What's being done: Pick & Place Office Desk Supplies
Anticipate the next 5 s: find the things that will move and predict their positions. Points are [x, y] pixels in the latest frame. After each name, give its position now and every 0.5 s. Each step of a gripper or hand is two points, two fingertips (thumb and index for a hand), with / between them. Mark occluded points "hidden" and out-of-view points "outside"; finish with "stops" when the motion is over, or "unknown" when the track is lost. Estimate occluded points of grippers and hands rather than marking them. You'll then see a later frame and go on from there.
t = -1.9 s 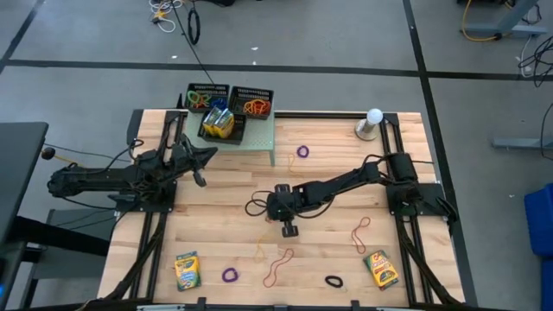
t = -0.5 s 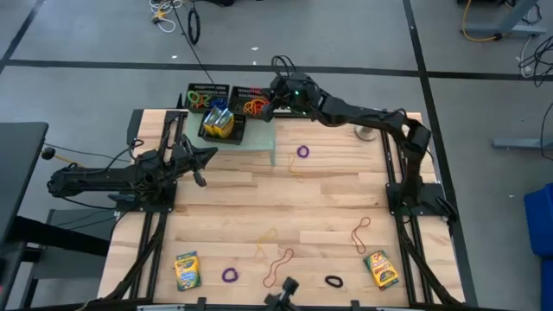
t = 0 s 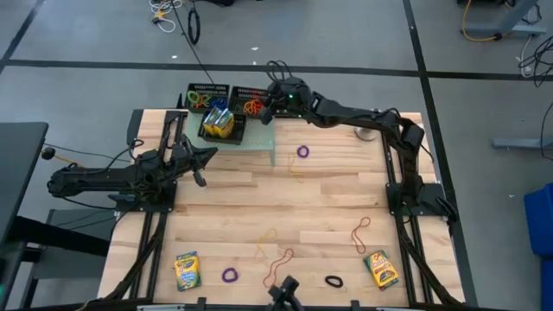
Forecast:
robot's left gripper: [218, 149]/[218, 149] [218, 149]/[218, 149] [218, 149]/[218, 149] [218, 149]/[218, 149] [218, 149]/[218, 149] [218, 149]/[218, 149] [218, 149]/[218, 149] [218, 149]/[218, 149] [218, 148]/[218, 149] [224, 154]/[224, 155] [231, 162]/[232, 169]
robot's right gripper: [259, 98]/[265, 93] [267, 104]/[270, 101] [290, 131]/[290, 131] [314, 143]/[314, 143] [308, 150]/[313, 146] [302, 151]/[305, 148] [302, 153]/[306, 149] [300, 158]/[305, 152] [307, 147]/[314, 144] [307, 148]/[311, 146] [305, 151]/[307, 149]

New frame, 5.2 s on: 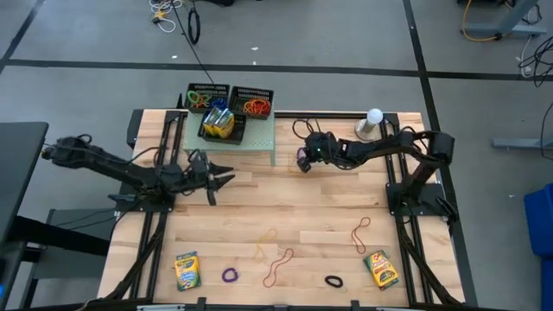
purple hair tie: [302, 154] [286, 165] [272, 179] [261, 180] [235, 145] [205, 90] [204, 89] [204, 94] [204, 98] stops
robot's left gripper: [233, 169]/[235, 175] [241, 169]/[244, 177] [265, 172]/[269, 185] [266, 182]/[267, 183] [233, 140]/[234, 141] [203, 85]/[204, 85] [199, 88]/[200, 88] [192, 90]/[198, 92] [193, 106]/[195, 109] [209, 137]/[209, 138] [219, 147]/[219, 148]
robot's right gripper: [304, 150]/[304, 149] [288, 158]/[289, 157] [270, 178]/[270, 177] [269, 181]/[269, 179] [272, 174]/[274, 166] [272, 173]/[272, 173] [272, 170]/[272, 170] [271, 171]/[271, 171] [273, 173]/[273, 172] [289, 181]/[289, 180] [292, 175]/[297, 170]

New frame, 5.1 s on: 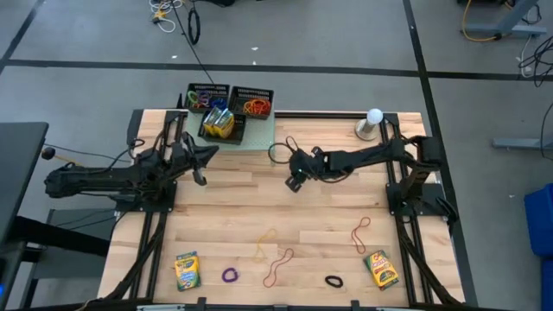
yellow rubber band: hidden hidden hidden [292, 154] [274, 121] [254, 102] [251, 106] stops
robot's right gripper: [292, 172]/[297, 166] [290, 171]/[293, 168] [297, 170]/[297, 170] [298, 153]/[298, 153] [273, 107]/[274, 107] [257, 100]/[257, 100] [257, 100]/[262, 92] [287, 135]/[287, 133] [313, 200]/[313, 200] [321, 254]/[321, 251] [330, 281]/[329, 272]

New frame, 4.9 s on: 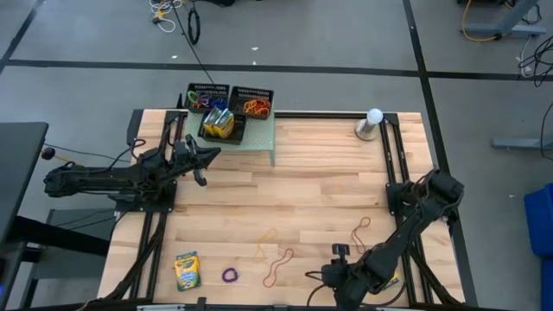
robot's left gripper: [221, 149]/[221, 149] [221, 149]/[221, 149] [221, 149]/[221, 149] [221, 149]/[221, 149] [221, 149]/[221, 149] [221, 149]/[221, 149] [220, 146]/[220, 147] [219, 145]/[219, 146] [223, 160]/[223, 161] [236, 196]/[236, 197] [255, 200]/[258, 207]
robot's right gripper: [327, 281]/[327, 272] [331, 283]/[331, 274] [325, 274]/[325, 273] [283, 220]/[283, 219] [262, 198]/[263, 197] [264, 205]/[266, 196] [292, 217]/[292, 217] [301, 220]/[301, 218] stops

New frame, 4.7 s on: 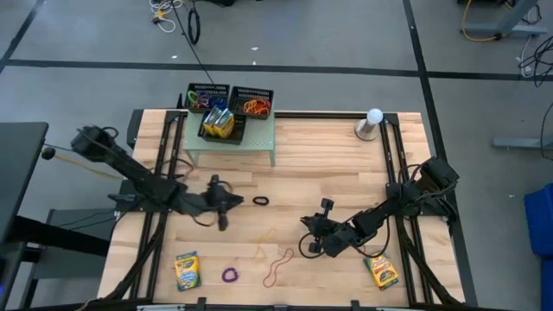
black hair tie: [261, 200] [261, 200] [261, 198] [259, 194] [251, 133] [223, 88] hidden hidden hidden hidden [205, 100]
red handheld item: hidden hidden hidden hidden hidden hidden hidden hidden [463, 298] [461, 292] [457, 288]
human hand: outside outside outside outside outside outside outside outside [461, 303]/[455, 293] [457, 300]/[450, 288] [453, 296]/[445, 285]
robot's left gripper: [243, 198]/[244, 200] [259, 195]/[264, 205] [259, 196]/[261, 203] [260, 198]/[260, 199] [253, 135]/[254, 136] [224, 85]/[225, 86] [202, 90]/[203, 91] [198, 94]/[200, 95] [193, 91]/[201, 93] [208, 116]/[208, 116] [237, 195]/[237, 195]

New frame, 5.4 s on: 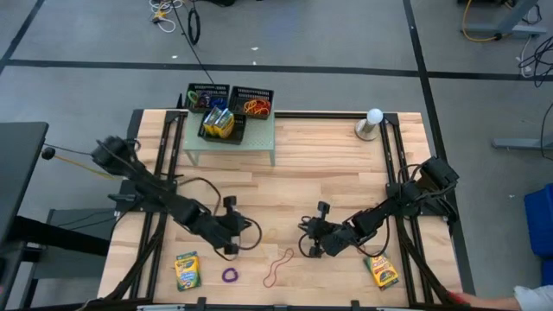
yellow rubber band: [264, 244] [264, 244] [264, 244] [260, 233] [254, 186] [253, 107] hidden [253, 100] stops
red handheld item: [458, 299] [458, 293] [463, 300] [467, 305] hidden hidden hidden hidden hidden hidden hidden
human hand: [455, 302]/[449, 293] [455, 299]/[446, 287] [461, 304]/[453, 295] [466, 308]/[459, 302] outside outside outside outside outside outside outside
robot's left gripper: [251, 224]/[251, 225] [263, 235]/[263, 239] [261, 236]/[261, 242] [257, 233]/[257, 234] [260, 182]/[261, 182] [256, 108]/[256, 108] [251, 89]/[251, 89] [248, 88]/[250, 90] [247, 87]/[254, 93] [268, 157]/[268, 158] [257, 188]/[257, 189]
robot's right gripper: [298, 225]/[299, 224] [298, 229]/[298, 227] [298, 229]/[298, 227] [298, 229]/[298, 227] [298, 229]/[298, 227] [298, 229]/[298, 227] [298, 229]/[298, 227] [298, 229]/[298, 227] [298, 229]/[298, 227] [294, 229]/[294, 227] [330, 228]/[331, 227]

